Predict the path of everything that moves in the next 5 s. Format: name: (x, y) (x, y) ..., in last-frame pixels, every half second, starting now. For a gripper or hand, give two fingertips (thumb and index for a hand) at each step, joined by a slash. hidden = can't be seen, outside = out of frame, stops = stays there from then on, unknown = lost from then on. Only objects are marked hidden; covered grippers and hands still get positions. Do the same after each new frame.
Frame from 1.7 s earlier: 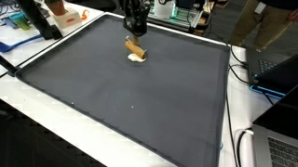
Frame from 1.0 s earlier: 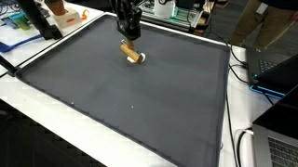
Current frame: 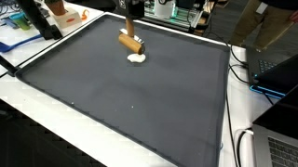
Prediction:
wooden hand roller: (131, 38) (133, 47) (138, 46) (141, 41) (150, 11) (164, 7) (156, 6) (141, 9) (140, 11) (142, 13) (142, 14)
human hand: (290, 18)/(293, 21) (290, 18)/(293, 21) (289, 18)/(292, 21) (287, 19)/(290, 22) outside outside outside (281, 18)/(284, 21) (283, 21)/(286, 24) stops
gripper: (123, 7)/(132, 12) (124, 28)/(132, 34) (131, 26)/(139, 32) (132, 20)/(140, 25) outside outside outside outside outside outside outside

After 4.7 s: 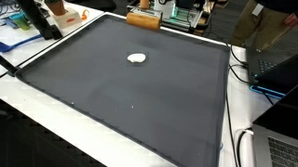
wooden hand roller: (144, 14) (140, 14) (137, 14) (134, 14) (133, 16) (132, 17) (131, 16) (128, 18) (126, 22) (122, 26) (117, 29)
gripper: outside outside outside outside outside outside outside outside outside outside outside/(111, 0)

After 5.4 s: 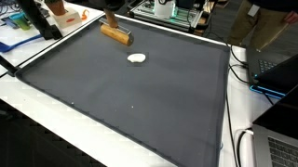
wooden hand roller: (115, 29) (114, 30) (113, 31) (112, 32) (113, 35) (113, 37) (114, 40) (116, 44) (117, 49) (119, 51) (119, 48)
gripper: outside/(109, 0) outside/(106, 1) outside/(101, 2) outside/(98, 4) (89, 0)/(100, 5) (89, 5)/(100, 11) (90, 13)/(101, 19) (88, 24)/(99, 30) (91, 29)/(102, 34) (97, 30)/(108, 36) (100, 30)/(110, 36)

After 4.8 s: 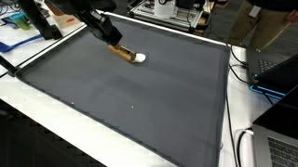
wooden hand roller: (121, 51) (117, 44) (115, 38) (118, 33) (125, 27) (131, 21) (134, 20) (132, 29) (134, 32) (136, 33) (137, 34)
human hand: (286, 18)/(289, 21) (281, 21)/(285, 25) (277, 25)/(281, 29) (276, 26)/(280, 31) (280, 25)/(283, 29) (284, 23)/(287, 28) outside (287, 22)/(291, 26) outside outside (287, 25)/(291, 29)
gripper: (99, 31)/(109, 37) (96, 27)/(107, 33) (91, 1)/(101, 8) outside/(96, 0) outside outside outside outside outside/(131, 1) (129, 0)/(128, 4) (136, 4)/(136, 10)

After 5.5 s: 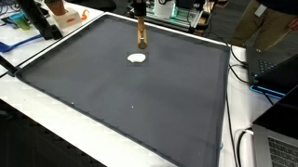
wooden hand roller: (142, 34) (144, 46) (142, 52) (135, 53) (131, 53) (126, 52) (126, 52) (130, 51) (135, 51) (139, 51) (143, 51)
gripper: (139, 4)/(139, 10) (143, 16)/(143, 22) (141, 26)/(140, 33) (135, 26)/(134, 33) (130, 27)/(128, 34) (123, 29)/(120, 36) (129, 14)/(126, 20) (134, 23)/(133, 29) (136, 23)/(136, 30) (138, 24)/(138, 31) (140, 24)/(140, 32)

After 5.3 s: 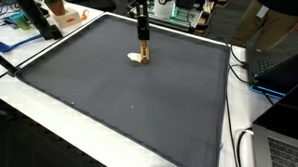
wooden hand roller: (145, 51) (144, 31) (143, 8) (141, 3) hidden hidden (148, 2) (140, 3) (134, 2) (134, 3) (134, 5)
human hand: outside (288, 25)/(291, 28) (284, 20)/(287, 24) (281, 14)/(284, 17) (278, 15)/(282, 19) outside outside (293, 14)/(295, 17) (283, 16)/(286, 19) stops
gripper: (142, 25)/(143, 33) (141, 4)/(144, 11) outside outside outside outside outside outside outside outside outside

